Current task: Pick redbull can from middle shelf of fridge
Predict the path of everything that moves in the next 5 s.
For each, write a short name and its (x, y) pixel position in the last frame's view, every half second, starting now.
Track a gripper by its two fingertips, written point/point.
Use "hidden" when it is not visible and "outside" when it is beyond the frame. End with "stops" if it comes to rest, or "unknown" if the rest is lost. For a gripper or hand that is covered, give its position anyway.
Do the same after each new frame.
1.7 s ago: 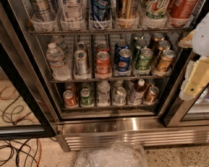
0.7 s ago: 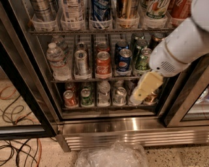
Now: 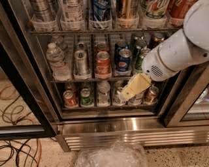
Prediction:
robot gripper with yellow fingers: (121, 98)/(149, 59) (98, 100)/(129, 64) (75, 101)/(109, 69) (70, 105)/(104, 73) (57, 113)/(92, 81) (40, 122)/(77, 87) (34, 124)/(72, 88) (38, 130)/(77, 97) (40, 144)/(82, 111) (36, 154)/(83, 121) (33, 165)/(83, 131)

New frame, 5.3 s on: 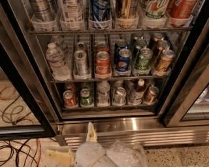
robot gripper with yellow fingers: (43, 150)/(90, 123) (52, 121)/(98, 103) (56, 94)/(100, 83) (56, 92)/(100, 81) (58, 87)/(104, 76) (56, 84)/(102, 71) (51, 83)/(97, 69) (49, 83)/(95, 74) (50, 82)/(93, 74) (57, 78)/(88, 76) (63, 74)/(87, 74)

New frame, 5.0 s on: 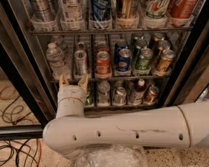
robot gripper with yellow fingers: (63, 74)/(87, 74) (64, 72)/(87, 72) (63, 69)/(86, 69) (64, 65)/(85, 66) (66, 64)/(87, 65) (70, 64)/(89, 66) (73, 64)/(93, 65) (74, 62)/(93, 63) (74, 61)/(92, 60) (74, 60)/(91, 60) (74, 58)/(91, 58)

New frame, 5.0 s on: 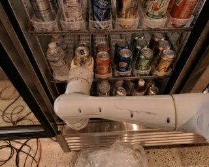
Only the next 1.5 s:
silver Red Bull can: (83, 59) (84, 55) (94, 54) (103, 54)
silver Red Bull can: (83, 55) hidden hidden (84, 60)
robot gripper with yellow fingers: (74, 58)/(91, 58) (75, 54)/(93, 54) (83, 53)/(103, 54) (91, 52)/(112, 55)

